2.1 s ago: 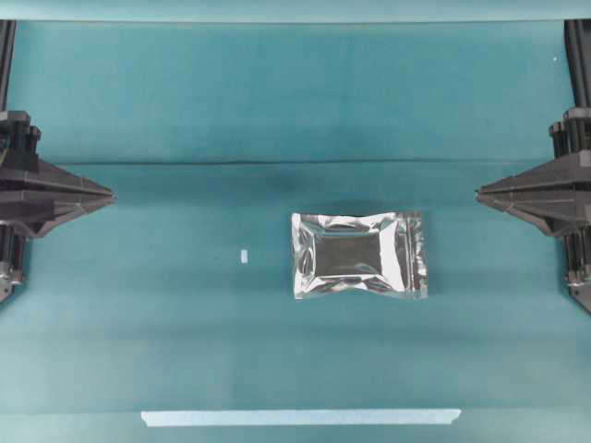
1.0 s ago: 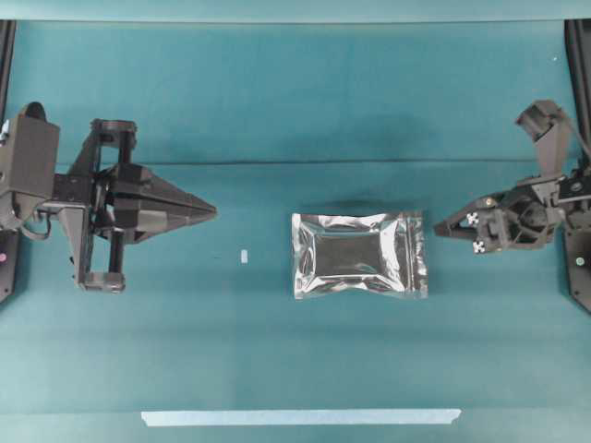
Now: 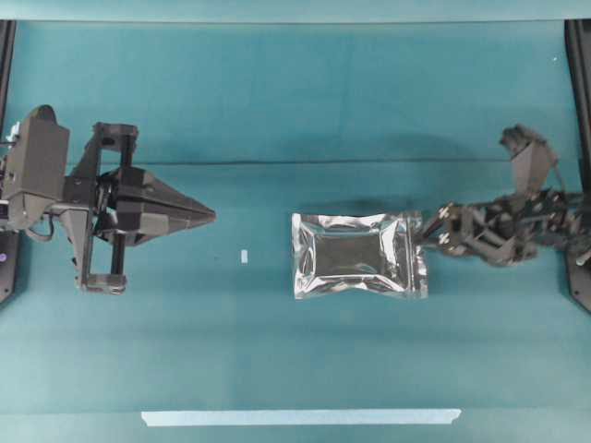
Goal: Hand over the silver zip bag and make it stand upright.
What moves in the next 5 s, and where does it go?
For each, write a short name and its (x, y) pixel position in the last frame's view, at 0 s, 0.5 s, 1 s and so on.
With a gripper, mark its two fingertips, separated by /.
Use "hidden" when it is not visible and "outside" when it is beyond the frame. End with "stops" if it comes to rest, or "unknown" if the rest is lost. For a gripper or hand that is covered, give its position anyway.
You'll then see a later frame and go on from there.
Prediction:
silver zip bag: (359, 255) (359, 255) (360, 254) (360, 253) (356, 250) (369, 241) (379, 240) (354, 239) (329, 235) (314, 233) (311, 238)
robot's left gripper: (217, 213)/(217, 213) (218, 210)/(218, 210) (218, 209)/(218, 209) (217, 209)/(217, 210) (216, 215)/(216, 215) (216, 212)/(216, 212) (216, 184)/(216, 220) (204, 181)/(206, 244) (195, 184)/(199, 243) stops
robot's right gripper: (409, 238)/(445, 248) (394, 245)/(428, 256) (387, 248)/(420, 258) (408, 259)/(413, 260) (402, 255)/(407, 255) (406, 222)/(410, 220) (393, 231)/(396, 226) (359, 230)/(360, 223) (338, 209)/(337, 202) (321, 217)/(320, 211) (325, 222)/(324, 215)

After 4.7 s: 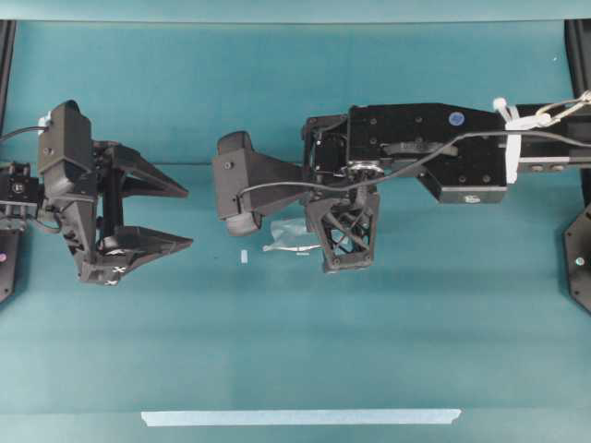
robot's left gripper: (194, 186)/(199, 244) (194, 186)/(199, 244) (195, 186)/(199, 244) (198, 187)/(202, 245) (220, 198)/(226, 253) (255, 204)/(262, 257) (294, 214)/(303, 265) (312, 214)/(321, 256) (311, 232)/(314, 250) stops
robot's right gripper: (320, 218)/(319, 211) (321, 226)/(320, 218) (319, 226)/(318, 219) (318, 223)/(317, 216) (314, 227)/(313, 220) (315, 228)/(314, 221) (315, 228)/(314, 221) (318, 230)/(317, 223) (317, 229)/(316, 222) (315, 230)/(314, 223) (313, 255)/(309, 221)

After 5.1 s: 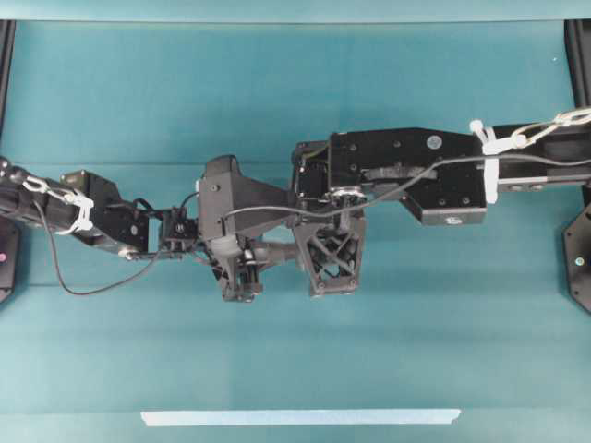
silver zip bag: (307, 241) (311, 233) stops
robot's right gripper: (314, 263)/(308, 216) (317, 246)/(318, 183) (340, 244)/(347, 181) (358, 243)/(364, 183) (376, 239)/(382, 178) (397, 232)/(402, 170) (394, 236)/(398, 175) (395, 238)/(399, 178) stops

